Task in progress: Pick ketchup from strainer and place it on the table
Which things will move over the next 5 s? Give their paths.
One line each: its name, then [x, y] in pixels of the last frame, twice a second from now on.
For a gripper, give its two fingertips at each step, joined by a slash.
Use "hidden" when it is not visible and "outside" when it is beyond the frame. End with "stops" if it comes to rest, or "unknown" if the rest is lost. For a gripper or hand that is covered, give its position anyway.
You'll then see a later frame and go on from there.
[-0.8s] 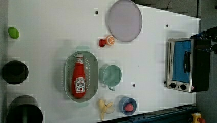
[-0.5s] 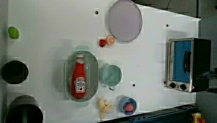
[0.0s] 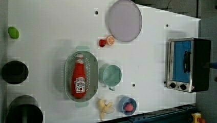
red ketchup bottle: [79, 78] [79, 78] [79, 78] [79, 78] [80, 78] [80, 78] [86, 79] [103, 73] [130, 57] [155, 57] [162, 59]
black robot gripper: [203, 65]/[207, 67] [154, 73]/[159, 75] [105, 82]/[112, 83] [81, 85]/[89, 85] [75, 83]/[86, 83] [73, 82]/[84, 82] [79, 82]/[89, 83] [95, 78]/[105, 80] [122, 62]/[131, 63] [149, 59]/[157, 61] [157, 60]/[165, 62]

